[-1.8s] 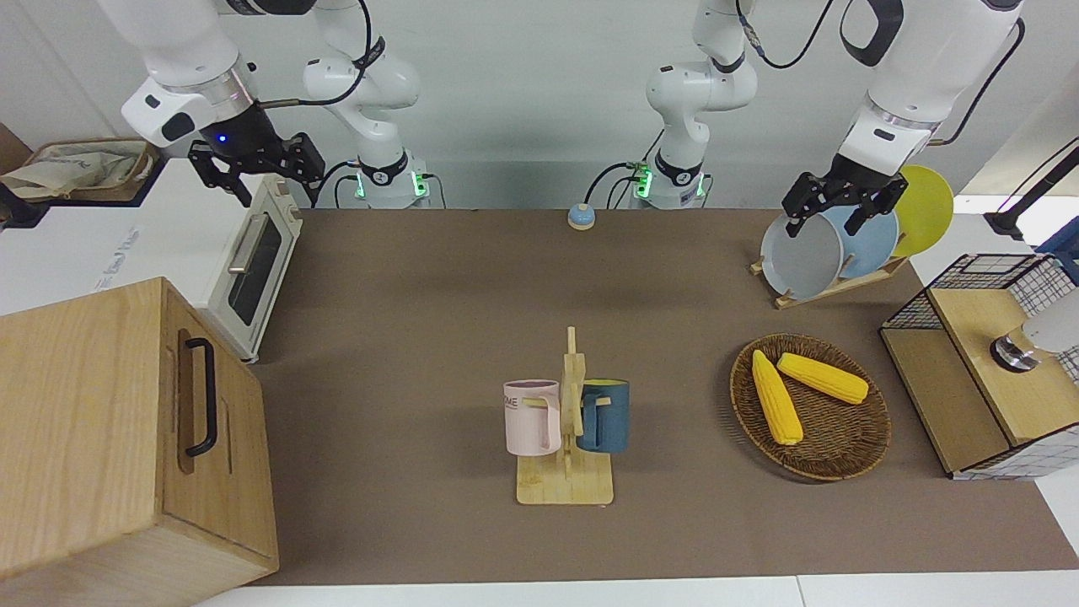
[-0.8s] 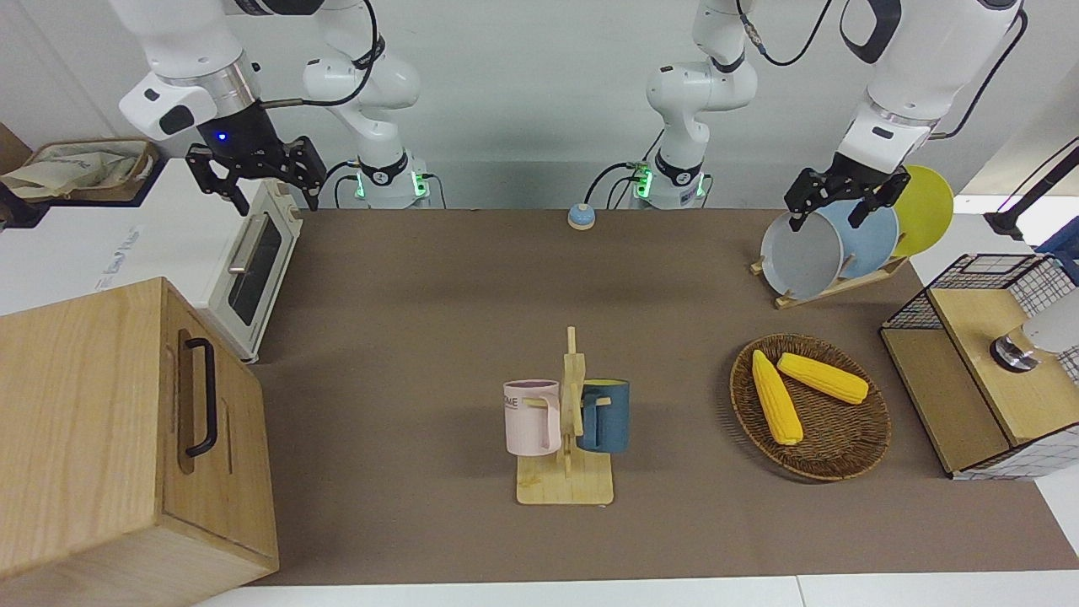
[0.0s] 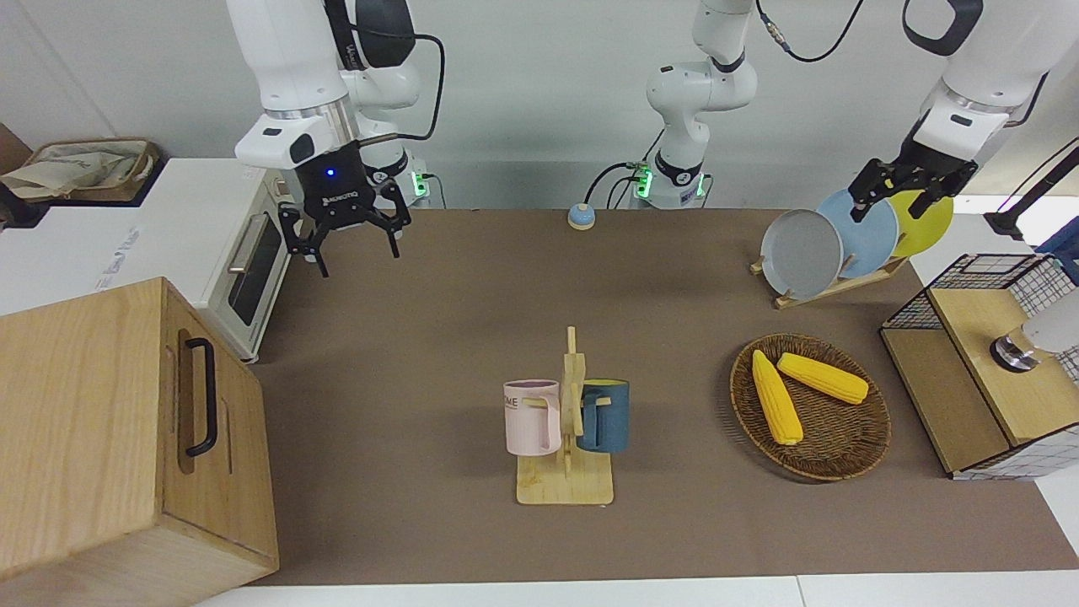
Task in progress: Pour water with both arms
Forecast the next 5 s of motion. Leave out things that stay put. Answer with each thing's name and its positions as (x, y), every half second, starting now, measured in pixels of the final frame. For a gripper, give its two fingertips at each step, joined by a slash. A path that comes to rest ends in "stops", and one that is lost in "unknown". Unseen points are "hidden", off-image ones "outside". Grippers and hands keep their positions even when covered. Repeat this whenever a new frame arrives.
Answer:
left gripper: (324, 275)/(398, 256) (387, 307)/(451, 282) (421, 343)/(478, 315) (447, 369)/(497, 339) (476, 390)/(520, 358) (490, 405)/(526, 376) (491, 415)/(520, 388) (495, 416)/(518, 392) (500, 416)/(518, 394) stops
right gripper: (856, 219)/(915, 216) (927, 207)/(987, 209) (967, 207)/(1027, 211) (995, 220)/(1057, 226) (1024, 253)/(1077, 257) (1041, 289)/(1077, 290) (1039, 305)/(1077, 308) (1039, 317)/(1077, 320) (1037, 327)/(1077, 330) (1033, 334)/(1077, 336) (1029, 338)/(1076, 338)

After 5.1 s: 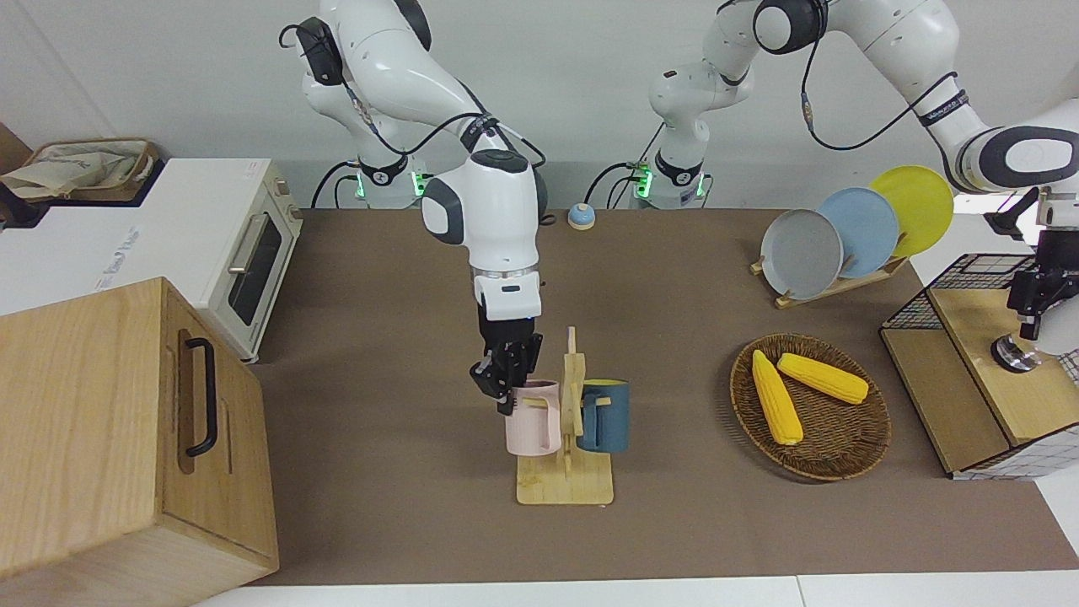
pink mug: (533, 418) (533, 413) (533, 411) (533, 411) (532, 411) (531, 411) (528, 411) (529, 408) (518, 408) (506, 407) (493, 403)
white bottle with silver cap: (1049, 330) (1050, 330) (1050, 330) (1050, 330) (1053, 329) (1059, 329) (1064, 324) (1064, 316) (1068, 300) (1071, 282) (1072, 258)
left gripper: (506, 415)/(516, 400) (506, 413)/(516, 398) (506, 413)/(516, 398) (506, 413)/(516, 398) (505, 413)/(515, 398) (504, 413)/(514, 398) (501, 414)/(511, 398) (500, 411)/(510, 396) (489, 411)/(499, 395) (478, 411)/(488, 394) (464, 406)/(474, 389)
right gripper: (1028, 339)/(1076, 339) (1037, 344)/(1064, 324) (1037, 344)/(1064, 324) (1037, 344)/(1064, 324) (1041, 343)/(1068, 323) (1049, 340)/(1074, 320) (1055, 336)/(1077, 316) (1056, 328)/(1077, 307) (1066, 309)/(1077, 290) (1075, 288)/(1077, 272) (1077, 263)/(1077, 247)

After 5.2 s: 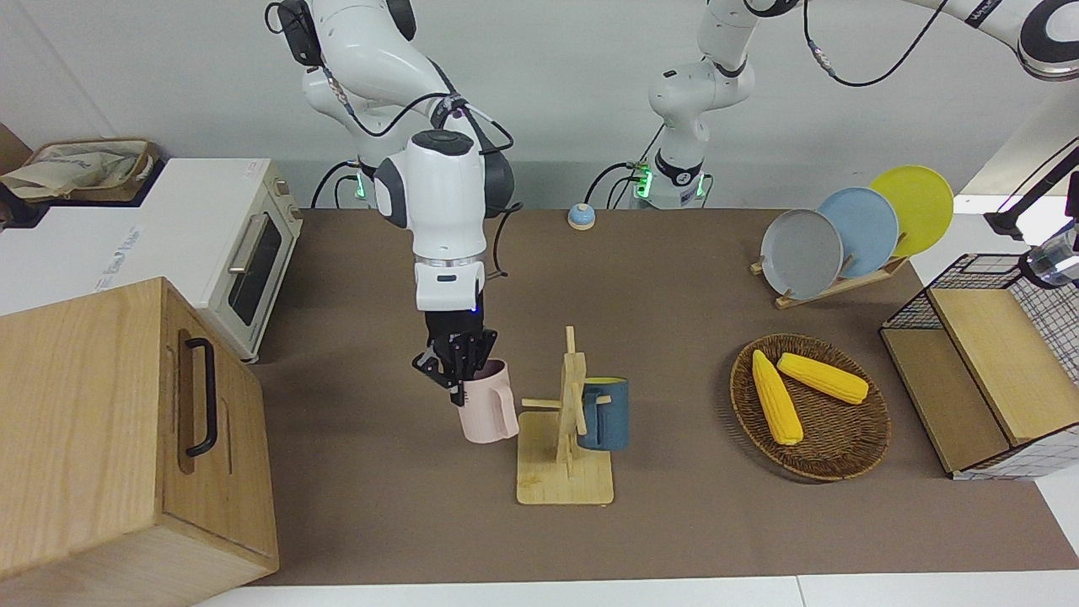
pink mug: (487, 401) (443, 390) (396, 366) (411, 326) (474, 291) (524, 271) (575, 251) (617, 265) (648, 280) (659, 294) (660, 306)
white bottle with silver cap: (1072, 248) (1061, 227) (1028, 202) (986, 190) (908, 198) (866, 202) (824, 206) (809, 208) (795, 209) stops
left gripper: (459, 405)/(469, 388) (414, 394)/(426, 377) (368, 369)/(379, 353) (380, 331)/(393, 318) (444, 295)/(459, 282) (497, 272)/(513, 261) (550, 250)/(566, 239) (594, 262)/(610, 253) (627, 277)/(643, 269) (639, 290)/(654, 284) (639, 298)/(656, 293)
right gripper: (1077, 253)/(1077, 238) (1062, 237)/(1077, 222) (1009, 218)/(1045, 203) (950, 212)/(994, 200) (877, 216)/(922, 203) (837, 218)/(884, 207) (797, 219)/(846, 211) (781, 219)/(831, 213) (767, 220)/(818, 214) stops

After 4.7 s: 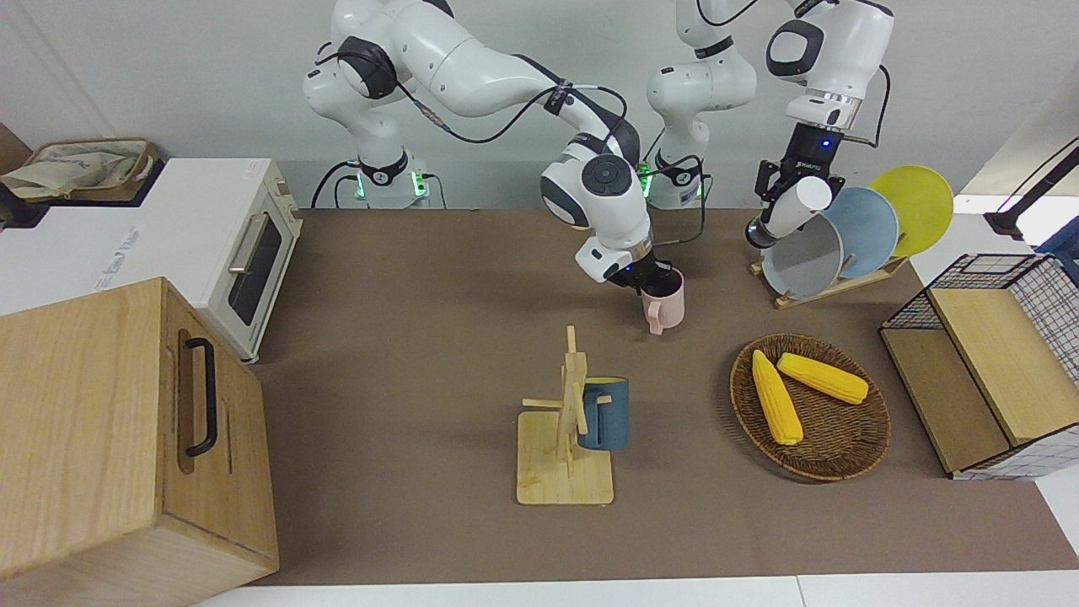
white bottle with silver cap: (792, 209) (790, 211) (787, 211) (778, 213) (763, 217) (742, 226) (724, 234) (709, 241) (694, 247) stops
left gripper: (642, 293)/(658, 288) (636, 300)/(656, 295) (620, 303)/(666, 297) (618, 293)/(673, 289) (583, 290)/(642, 286) (461, 298)/(523, 285) (358, 291)/(424, 273) (307, 267)/(374, 252) (255, 244)/(325, 232) (237, 233)/(308, 222) (239, 233)/(310, 221)
right gripper: (765, 221)/(816, 214) (763, 221)/(814, 214) (759, 223)/(809, 216) (751, 223)/(801, 219) (736, 224)/(786, 225) (716, 229)/(764, 235) (699, 236)/(746, 244) (685, 241)/(732, 249) (671, 247)/(717, 254) stops

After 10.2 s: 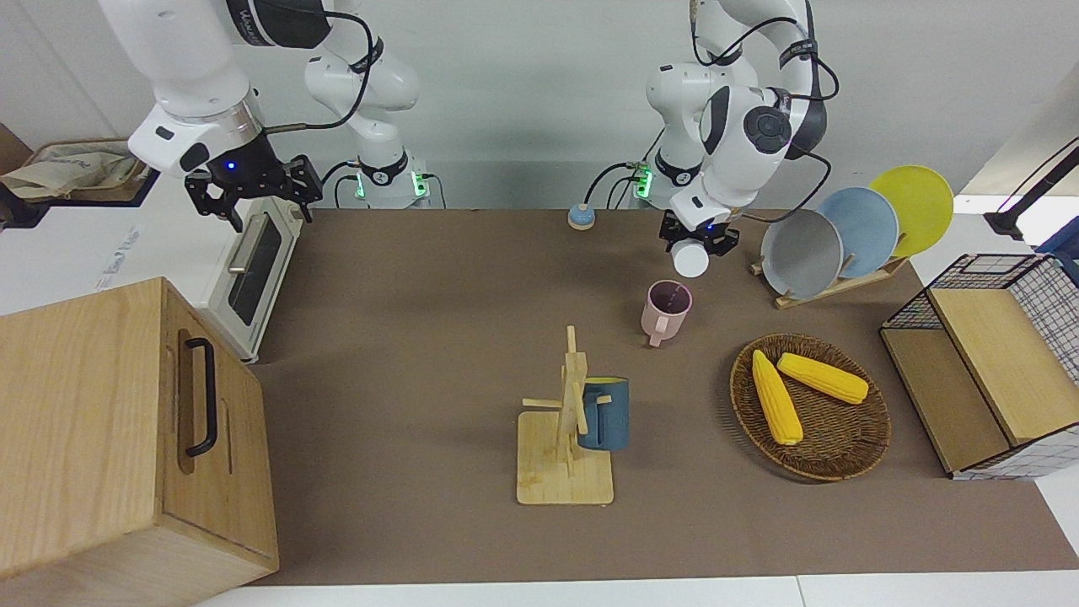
white bottle with silver cap: (690, 256) (691, 259) (700, 259) (710, 258) (746, 262) (791, 264) (846, 257) (922, 258) (1002, 261) (1056, 279) (1058, 297)
right gripper: (668, 255)/(715, 256) (668, 258)/(715, 259) (675, 259)/(723, 261) (685, 260)/(734, 261) (719, 267)/(768, 263) (764, 275)/(813, 266) (819, 273)/(866, 262) (893, 277)/(939, 263) (969, 282)/(1015, 266) (1030, 296)/(1071, 277) (1034, 310)/(1073, 291)

